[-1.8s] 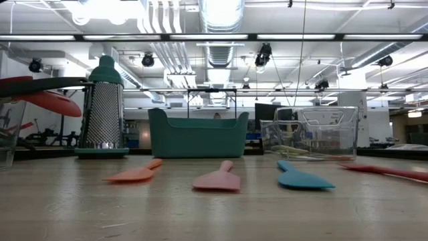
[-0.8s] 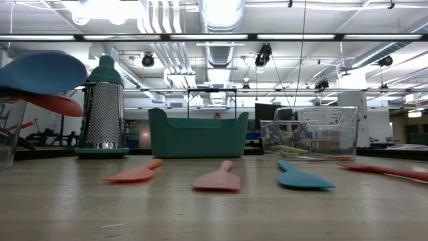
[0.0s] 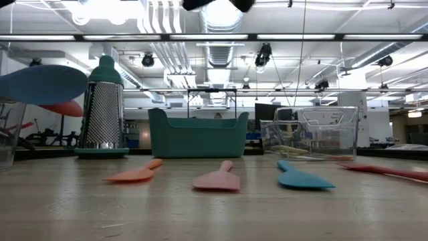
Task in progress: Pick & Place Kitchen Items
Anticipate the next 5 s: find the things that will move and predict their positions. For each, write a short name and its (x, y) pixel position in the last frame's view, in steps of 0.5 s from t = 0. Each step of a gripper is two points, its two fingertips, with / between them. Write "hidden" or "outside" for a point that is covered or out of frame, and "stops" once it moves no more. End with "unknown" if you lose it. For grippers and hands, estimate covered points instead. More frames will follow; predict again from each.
robot's left gripper: outside outside outside outside outside (51, 14)/(51, 13) (63, 34)/(62, 33) (64, 52)/(63, 52) stops
robot's right gripper: outside/(186, 7) (216, 67)/(216, 67) (210, 88)/(210, 88) (216, 85)/(216, 85) (217, 85)/(217, 85) (221, 91)/(221, 91) (213, 87)/(213, 87) (224, 93)/(224, 93) (331, 118)/(332, 118) (363, 151)/(379, 144) (349, 174)/(377, 165)

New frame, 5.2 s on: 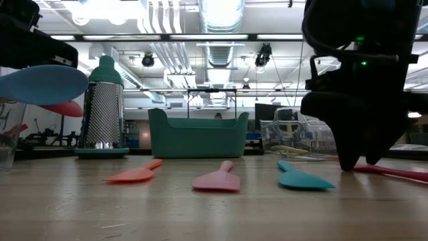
red spatula: (388, 171) (385, 167) (357, 137) (330, 107) (297, 91) (259, 96) (220, 101) (197, 104) hidden hidden hidden
robot's right gripper: (350, 179)/(374, 171) (358, 185)/(371, 180) (362, 170)/(363, 169) (301, 129)/(302, 129) (229, 74)/(230, 74) (198, 76)/(199, 76) (189, 95)/(190, 95) (176, 111)/(177, 111) (186, 120)/(187, 118) (193, 103)/(196, 98) (200, 81)/(200, 82)

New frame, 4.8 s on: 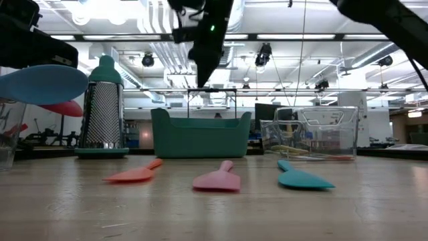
teal spatula: (300, 177) (300, 177) (300, 177) (300, 177) (302, 175) (302, 163) (251, 100) (205, 54) (188, 71) hidden hidden
robot's right gripper: (200, 88)/(201, 85) (215, 67)/(210, 69) (287, 99)/(256, 96) (332, 173)/(277, 161) (331, 198)/(287, 188) (281, 185)/(271, 181) (216, 87)/(214, 86) (169, 46)/(169, 45) (160, 63)/(160, 62) (164, 81)/(165, 80) (177, 105)/(177, 103)

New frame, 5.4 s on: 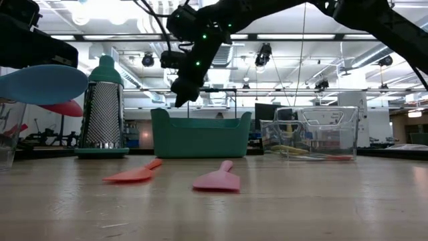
pink spatula: (219, 178) (219, 178) (219, 178) (219, 178) (220, 178) (231, 177) (233, 177) (233, 177) (234, 175) (237, 170) (214, 132)
robot's right gripper: (177, 106)/(178, 104) (177, 102)/(172, 97) (184, 92)/(158, 83) (227, 151)/(191, 140) (245, 194)/(203, 179) (235, 203)/(216, 196) (177, 145)/(177, 145) (199, 177)/(181, 171) (224, 206)/(190, 189) (224, 225)/(213, 218) (178, 138)/(175, 136)

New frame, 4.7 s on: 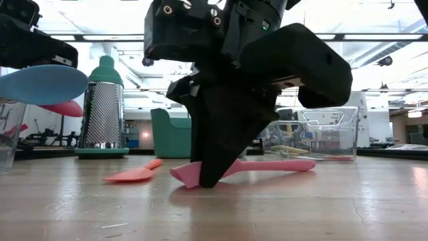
pink spatula: (237, 169) (199, 107) (185, 113) (171, 120) (169, 121) (169, 121) (168, 121) (178, 116) (189, 118) hidden hidden
robot's right gripper: (214, 207)/(208, 203) (164, 99)/(163, 97) (162, 75)/(161, 73) (183, 88)/(183, 88) (160, 88)/(161, 86) (153, 96)/(155, 91) (154, 104)/(155, 102) (165, 98)/(165, 98) (180, 98)/(180, 98) (179, 101)/(186, 102) (150, 91)/(172, 104)

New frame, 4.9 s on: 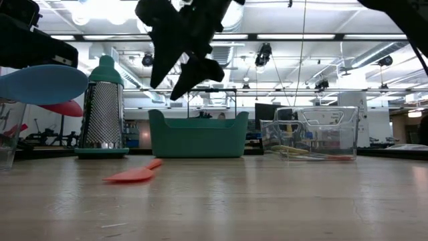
orange spatula: (137, 172) (137, 172) (137, 173) (137, 173) (139, 171) (139, 172) (140, 172) (144, 172) (150, 171) (141, 163) (148, 140)
robot's right gripper: (155, 88)/(172, 100) (127, 121)/(165, 131) (116, 156)/(161, 158) (119, 188)/(165, 181) (138, 189)/(151, 186) (140, 164)/(140, 164) (120, 148)/(128, 149) (112, 170)/(155, 169) (145, 185)/(180, 178) (170, 199)/(179, 196) (184, 152)/(185, 152)

